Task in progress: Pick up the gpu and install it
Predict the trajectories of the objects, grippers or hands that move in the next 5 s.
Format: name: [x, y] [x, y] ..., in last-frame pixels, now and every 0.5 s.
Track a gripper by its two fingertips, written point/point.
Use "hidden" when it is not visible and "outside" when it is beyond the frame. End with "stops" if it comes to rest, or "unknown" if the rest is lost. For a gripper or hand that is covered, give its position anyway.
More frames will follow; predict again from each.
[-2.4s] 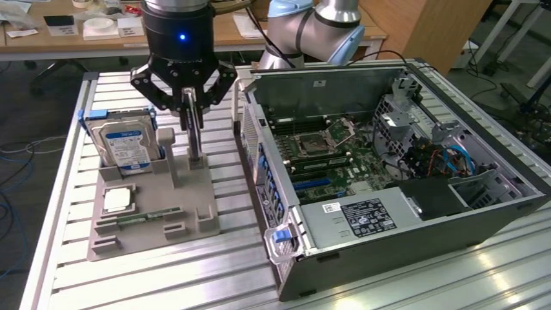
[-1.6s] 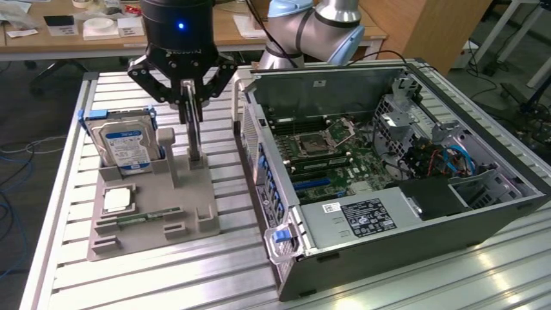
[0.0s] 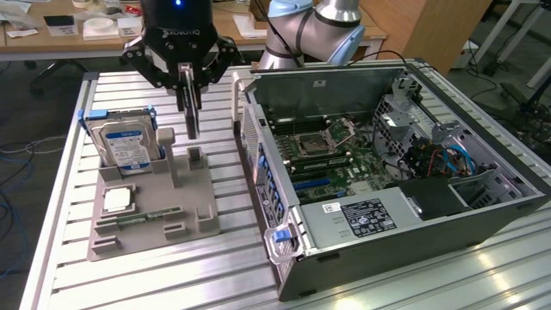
black graphics card: [189, 102] [189, 97] [188, 92] [188, 89] [188, 89] [189, 89] [189, 89] [191, 89] [193, 88] [196, 88] [199, 88]
gripper: [196, 107]/[183, 108] [196, 103]/[182, 104] [195, 98]/[181, 99] [195, 96]/[181, 97] [195, 96]/[181, 97] [195, 96]/[181, 97] [195, 96]/[181, 97] [197, 95]/[183, 97] [200, 95]/[186, 96] [202, 95]/[189, 96] [206, 95]/[192, 96]

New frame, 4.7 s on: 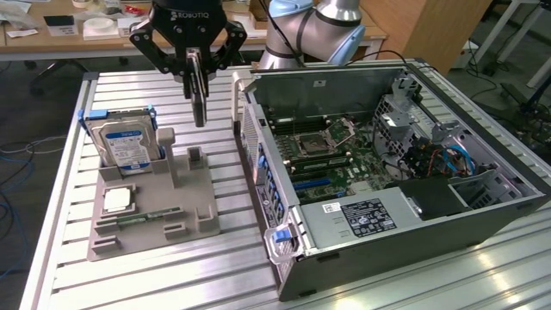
black graphics card: [197, 88] [201, 88] [205, 88] [209, 87] [214, 87] [220, 87] [225, 87] [230, 87] [234, 87] [237, 87] [241, 87]
gripper: [204, 95]/[190, 96] [207, 95]/[194, 96] [210, 94]/[197, 96] [214, 94]/[200, 95] [218, 94]/[205, 95] [223, 93]/[210, 94] [228, 93]/[215, 94] [232, 94]/[220, 95] [236, 95]/[223, 96] [240, 95]/[227, 96] [243, 95]/[230, 96]

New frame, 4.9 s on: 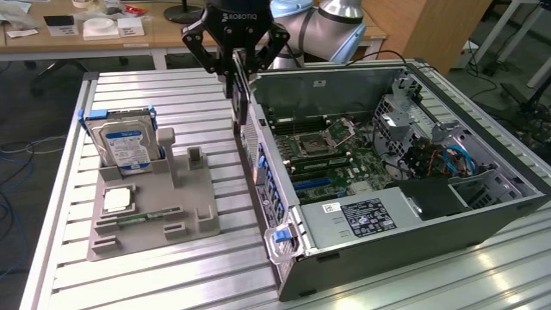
black graphics card: [240, 87] [244, 87] [248, 87] [251, 87] [254, 87] [257, 87] [261, 87] [264, 87] [268, 86] [271, 86] [274, 86]
gripper: [242, 95]/[229, 96] [245, 95]/[233, 96] [249, 95]/[236, 96] [252, 94]/[240, 95] [255, 94]/[242, 95] [258, 94]/[245, 95] [261, 94]/[248, 95] [264, 94]/[252, 94] [267, 93]/[255, 94] [270, 93]/[258, 94] [273, 93]/[261, 94]

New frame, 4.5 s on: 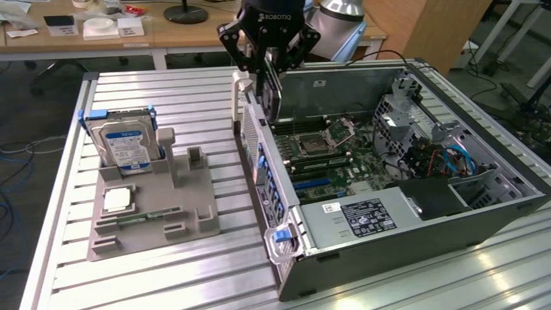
black graphics card: [271, 86] [274, 86] [277, 86] [281, 86] [284, 86] [287, 86] [290, 86] [293, 86] [296, 85] [299, 85] [302, 84]
gripper: [270, 93]/[258, 94] [273, 93]/[261, 94] [276, 93]/[264, 93] [279, 92]/[267, 93] [281, 92]/[270, 93] [284, 92]/[273, 93] [287, 92]/[275, 92] [290, 91]/[278, 92] [293, 91]/[281, 92] [295, 91]/[284, 92] [298, 91]/[287, 91]

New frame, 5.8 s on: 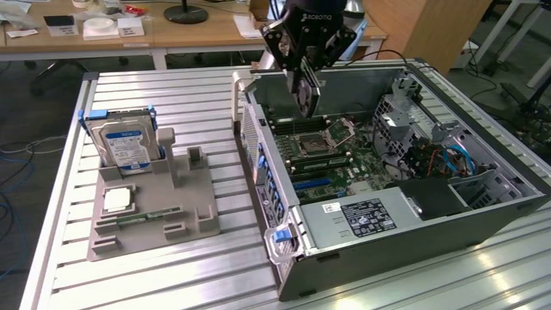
black graphics card: [307, 84] [310, 84] [313, 84] [316, 84] [319, 84] [322, 84] [325, 84] [328, 84] [333, 83] [340, 83] [347, 83]
gripper: [303, 90]/[292, 91] [306, 90]/[295, 91] [309, 90]/[298, 91] [312, 90]/[301, 90] [315, 89]/[304, 90] [315, 89]/[304, 90] [315, 89]/[304, 90] [319, 89]/[309, 90] [329, 88]/[318, 89] [336, 88]/[326, 89] [341, 88]/[331, 88]

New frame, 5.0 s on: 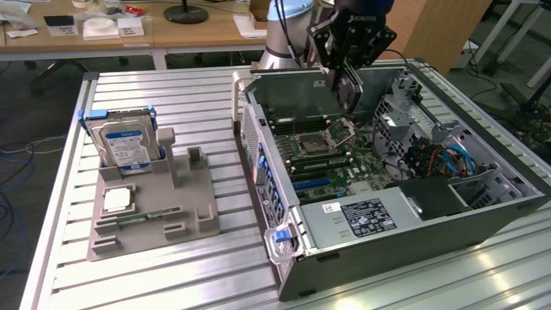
black graphics card: [347, 83] [348, 82] [349, 82] [351, 82] [352, 82] [357, 82] [363, 83] stops
gripper: [341, 88]/[331, 88] [343, 88]/[333, 88] [343, 88]/[333, 88] [343, 88]/[333, 88] [345, 87]/[335, 88] [351, 87]/[341, 88] [357, 87]/[347, 87] stops

